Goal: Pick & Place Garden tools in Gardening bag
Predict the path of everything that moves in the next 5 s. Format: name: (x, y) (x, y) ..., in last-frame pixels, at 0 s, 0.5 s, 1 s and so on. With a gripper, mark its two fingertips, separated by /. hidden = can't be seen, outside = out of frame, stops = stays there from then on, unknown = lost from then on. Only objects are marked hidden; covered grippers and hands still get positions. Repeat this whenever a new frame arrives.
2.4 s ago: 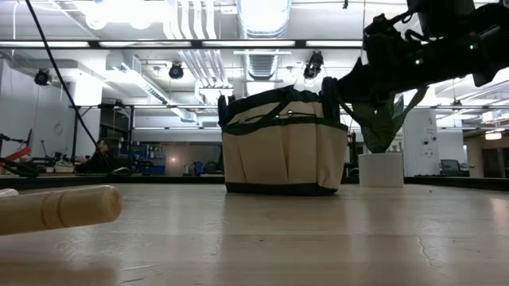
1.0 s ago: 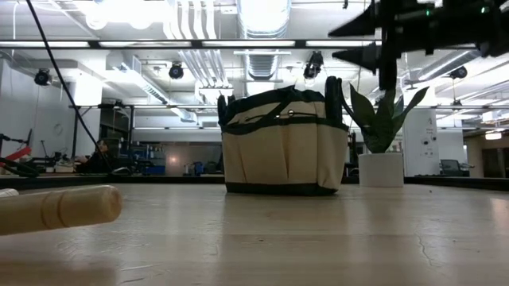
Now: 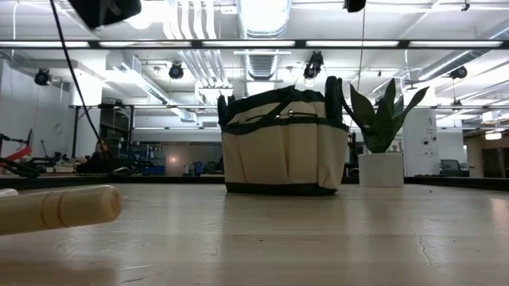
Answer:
narrow wooden-handled trowel: (8, 200) (8, 200) (8, 200) (8, 200) (8, 200) (8, 200) (8, 200) (10, 200) (22, 200) (49, 198) (103, 129)
robot's left gripper: (96, 28)/outside (52, 105)/outside (49, 126)/outside (56, 125)/(6, 113) (57, 125)/(6, 113) (42, 134)/outside (26, 166)/outside (45, 187)/outside (46, 207)/outside (68, 203)/(52, 203) (117, 149)/(107, 145)

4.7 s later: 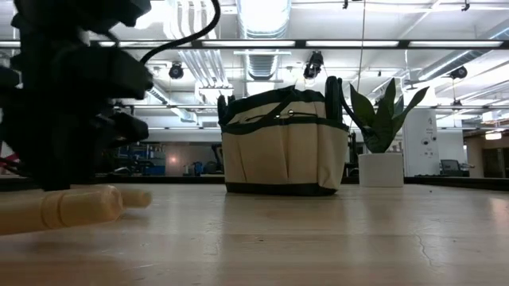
narrow wooden-handled trowel: (62, 197) (130, 84) hidden hidden hidden hidden hidden hidden hidden hidden (288, 0)
robot's left gripper: (83, 197)/(67, 198) (149, 85)/(144, 78) outside outside outside outside outside outside outside outside outside

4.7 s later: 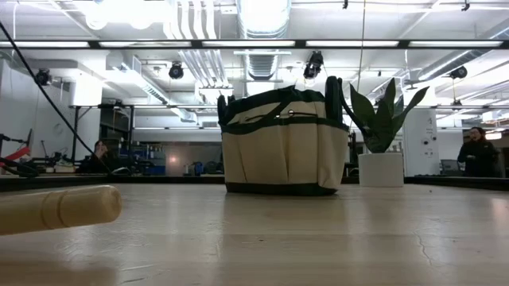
narrow wooden-handled trowel: hidden (288, 0) (290, 32) (272, 56) (270, 60) (266, 72) (262, 86) (260, 106) (254, 115) (248, 119) (253, 118)
robot's right gripper: outside outside (297, 9)/(297, 9) (279, 23)/(279, 23) (276, 30)/(276, 30) (273, 42)/(273, 43) (262, 50)/(263, 50) (257, 75)/(257, 75) (243, 93)/(244, 93) (232, 71)/(238, 72) (227, 9)/(240, 21)

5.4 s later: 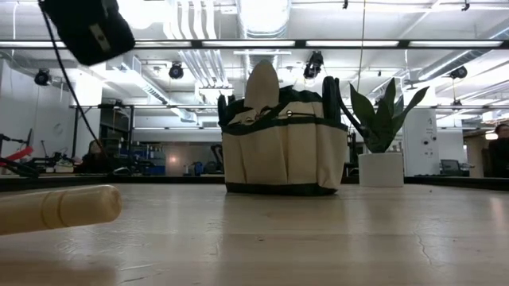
wide wooden-handled trowel: (16, 214) (16, 214) (14, 211) (53, 128) (92, 45) hidden hidden hidden hidden hidden hidden
robot's left gripper: (98, 12)/outside (93, 133)/(56, 98) (73, 240)/(30, 233) (86, 235)/(73, 232) (192, 94)/(195, 81) outside outside outside outside outside outside

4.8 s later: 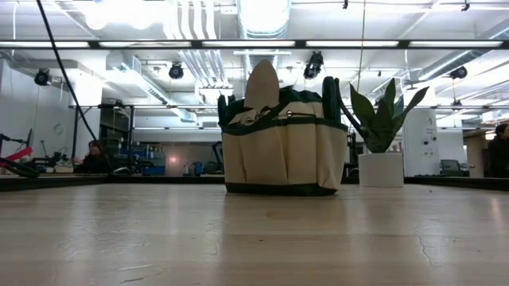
wide wooden-handled trowel: hidden hidden hidden hidden (254, 36) (254, 55) (254, 81) (257, 107) (256, 115) stops
robot's right gripper: outside outside outside outside outside (263, 16)/(263, 16) (260, 50)/(260, 50) (258, 83)/(258, 83) (255, 98)/(255, 98) (255, 100)/(255, 100) (247, 71)/(249, 74)

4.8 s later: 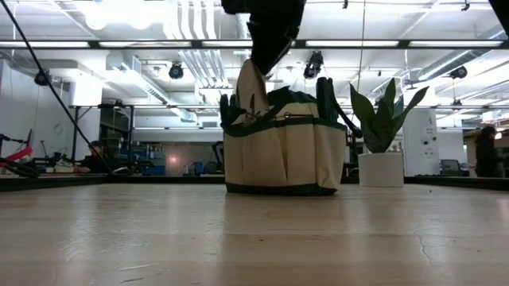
robot's left gripper: outside outside outside outside (158, 0)/outside (135, 15)/(135, 15) (118, 25)/(118, 25) (120, 60)/(120, 60) (121, 67)/(121, 67) stops
robot's right gripper: (251, 88)/(253, 89) (240, 26)/(244, 31) outside outside (369, 5)/(368, 5) (390, 47)/(389, 48) (418, 43)/(418, 43) (420, 46)/(420, 46) stops

